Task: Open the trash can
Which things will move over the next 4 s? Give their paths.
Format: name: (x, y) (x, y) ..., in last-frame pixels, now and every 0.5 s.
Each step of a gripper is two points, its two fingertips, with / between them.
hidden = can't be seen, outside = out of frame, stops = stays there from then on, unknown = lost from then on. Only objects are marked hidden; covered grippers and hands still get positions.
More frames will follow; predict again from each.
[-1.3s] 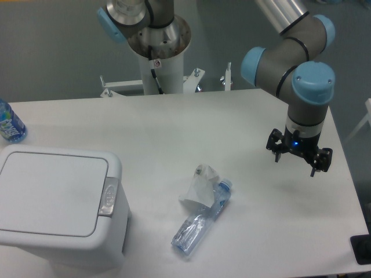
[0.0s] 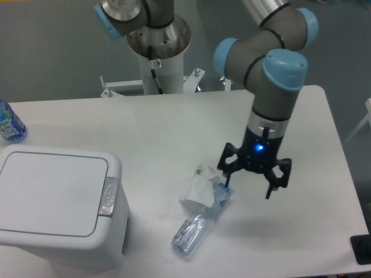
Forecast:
white trash can lid: (51, 193) (51, 193) (51, 193) (51, 193) (51, 193) (48, 191) (10, 174) (6, 175) (7, 178)
gripper: (267, 195)/(230, 184) (229, 201)/(185, 197) (176, 203)/(128, 197) (157, 207)/(110, 199) (157, 209)/(110, 201) (157, 209)/(111, 202) (157, 209)/(110, 202) (227, 208)/(183, 206) (306, 201)/(265, 197)

